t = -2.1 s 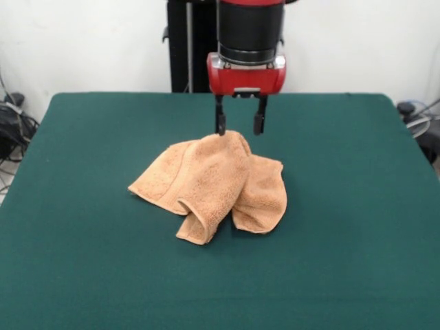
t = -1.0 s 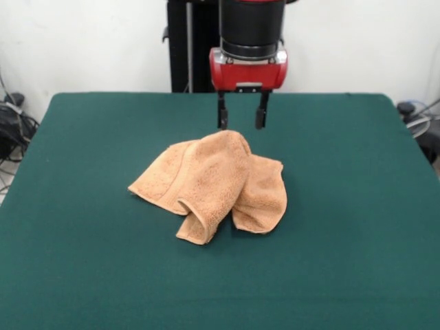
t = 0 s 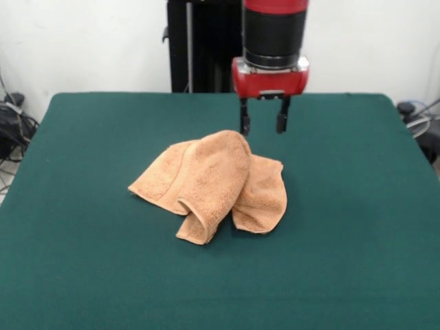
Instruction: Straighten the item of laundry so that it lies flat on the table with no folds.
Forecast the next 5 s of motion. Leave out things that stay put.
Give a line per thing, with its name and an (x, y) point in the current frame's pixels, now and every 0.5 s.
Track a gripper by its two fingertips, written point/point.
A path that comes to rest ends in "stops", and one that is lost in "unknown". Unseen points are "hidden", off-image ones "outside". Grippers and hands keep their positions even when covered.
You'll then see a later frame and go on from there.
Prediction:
gripper: (279, 131)/(253, 134) (305, 139)/(280, 142) (303, 147)/(279, 150) (303, 148)/(280, 152) (304, 148)/(281, 151) (296, 157)/(274, 160) (294, 162)/(272, 165) (294, 162)/(272, 165) (294, 162)/(272, 165) (283, 163)/(276, 163) (277, 163)/(277, 163)

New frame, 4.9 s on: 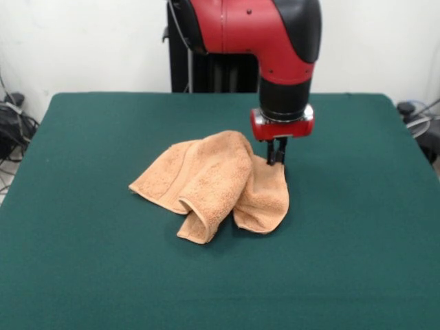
gripper: (277, 163)/(277, 163) (277, 163)/(277, 163) (277, 163)/(277, 163) (277, 163)/(277, 163) (277, 155)/(277, 155) (269, 132)/(269, 132) (264, 131)/(264, 131) (277, 133)/(260, 134) (290, 133)/(267, 134) (290, 139)/(266, 141) (289, 150)/(266, 153)

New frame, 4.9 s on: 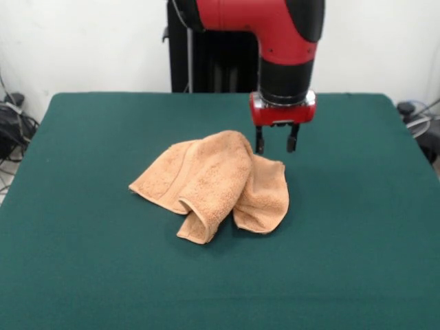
gripper: (289, 147)/(266, 149) (289, 151)/(267, 153) (286, 168)/(264, 170) (286, 169)/(264, 171) (289, 167)/(267, 170) (293, 153)/(269, 155) (295, 152)/(271, 154) (295, 169)/(271, 171) (295, 177)/(270, 179) (297, 182)/(271, 184) (297, 187)/(270, 189)

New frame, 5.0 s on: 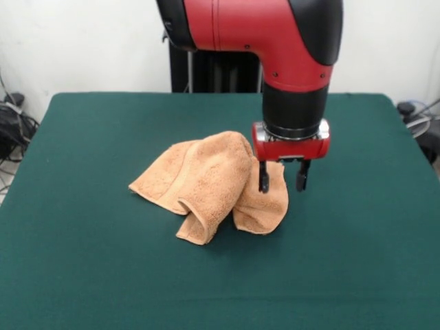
gripper: (297, 189)/(271, 191) (297, 199)/(270, 201) (297, 210)/(269, 212) (295, 217)/(268, 219) (294, 218)/(268, 220) (295, 220)/(269, 222) (294, 221)/(268, 223) (294, 221)/(268, 223) (297, 221)/(271, 223) stops

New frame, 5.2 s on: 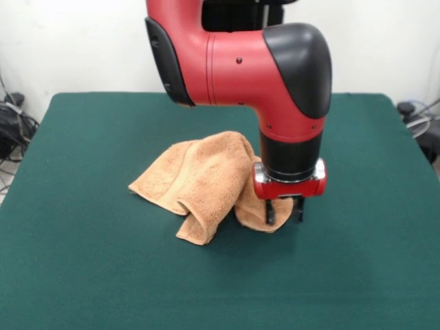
orange towel: (215, 186) (215, 186) (215, 186) (215, 186) (214, 185) (213, 184) (214, 185) (216, 186) (221, 187) (226, 189) (228, 190)
gripper: (292, 223)/(280, 224) (286, 225)/(286, 225) (286, 225)/(286, 225) (286, 223)/(286, 223) (289, 213)/(289, 213) (293, 204)/(293, 204) (293, 203)/(293, 203) (299, 204)/(299, 204) (318, 202)/(318, 202) (328, 201)/(328, 201) (329, 201)/(329, 201)

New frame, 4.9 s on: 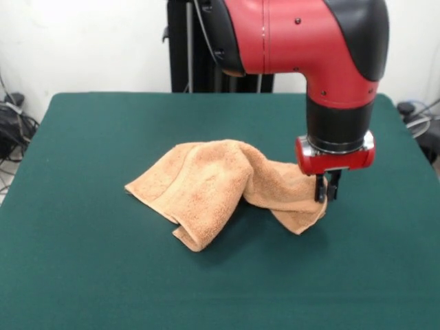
orange towel: (228, 190) (231, 191) (240, 196) (248, 198) (252, 199) (252, 199) (252, 199) (252, 199) (252, 199) (254, 200) (260, 201)
gripper: (328, 201)/(328, 201) (333, 200)/(333, 200) (353, 197)/(353, 197) (369, 194)/(369, 194) (374, 193)/(374, 193) (374, 193)/(374, 193) (373, 192)/(373, 192) (373, 192)/(373, 192) (373, 192)/(373, 192) (377, 193)/(377, 193) (384, 191)/(384, 191)

